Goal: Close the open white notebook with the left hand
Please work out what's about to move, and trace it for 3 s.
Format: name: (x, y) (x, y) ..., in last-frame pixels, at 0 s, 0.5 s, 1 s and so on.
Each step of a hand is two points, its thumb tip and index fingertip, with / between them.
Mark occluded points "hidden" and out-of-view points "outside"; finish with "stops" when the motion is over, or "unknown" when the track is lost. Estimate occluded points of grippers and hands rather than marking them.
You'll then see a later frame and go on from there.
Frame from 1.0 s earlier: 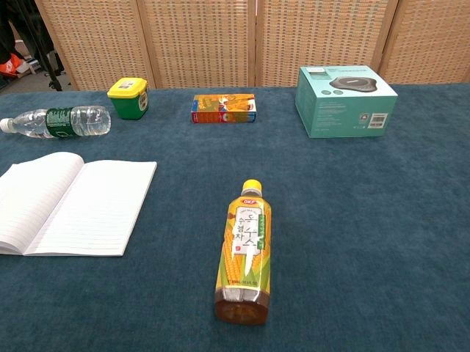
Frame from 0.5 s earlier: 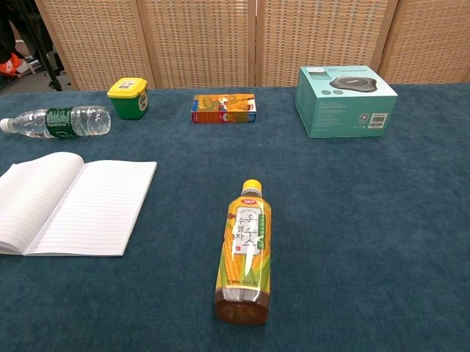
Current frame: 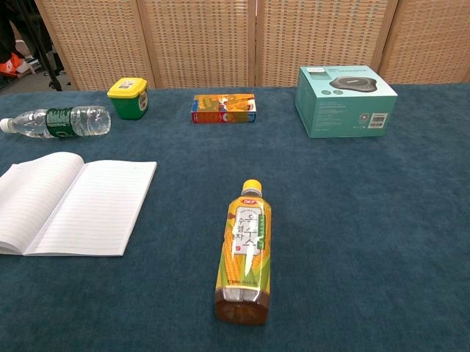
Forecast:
white notebook: (54, 205) (54, 205) (55, 205) (58, 202) (62, 198) (78, 183) (100, 193)
left robot hand: outside (0, 212)/(23, 166) (0, 218)/(21, 172) (0, 217)/(17, 172) (0, 211)/(14, 165) (12, 204)/(66, 165) (35, 200)/(101, 150)

